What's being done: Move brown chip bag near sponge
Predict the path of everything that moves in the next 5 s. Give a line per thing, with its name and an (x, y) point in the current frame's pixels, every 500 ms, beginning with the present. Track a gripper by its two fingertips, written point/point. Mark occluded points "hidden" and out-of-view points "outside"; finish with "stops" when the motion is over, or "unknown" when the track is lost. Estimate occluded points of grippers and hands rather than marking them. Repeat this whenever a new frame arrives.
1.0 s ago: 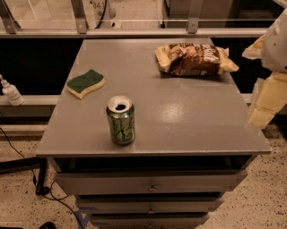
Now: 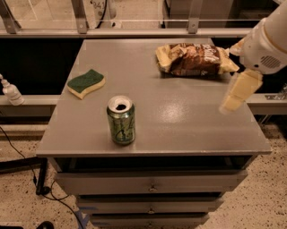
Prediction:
brown chip bag: (195, 60) (195, 60) (195, 60) (194, 60) (194, 60) (184, 53) (174, 46) (159, 39) (137, 32) (117, 34) (103, 38)
robot gripper with yellow fingers: (223, 110)/(229, 51) (204, 91)/(218, 40) (187, 76)/(205, 35) (178, 67)/(192, 39) (179, 61)/(186, 47) (171, 51)/(177, 40) (163, 40)/(167, 32) (151, 31)/(154, 24) (128, 23)/(132, 16) (108, 25)/(112, 18) (95, 29)/(99, 21)

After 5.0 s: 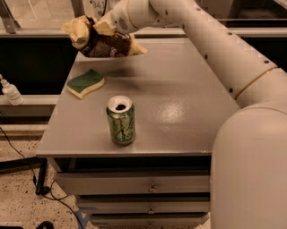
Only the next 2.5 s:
brown chip bag: (103, 38) (97, 47) (95, 55) stops
robot gripper with yellow fingers: (95, 29)/(99, 21) (87, 39)/(95, 26) (81, 54)/(100, 24) (89, 58)/(107, 21) (125, 60)/(135, 22) (153, 63)/(160, 22)

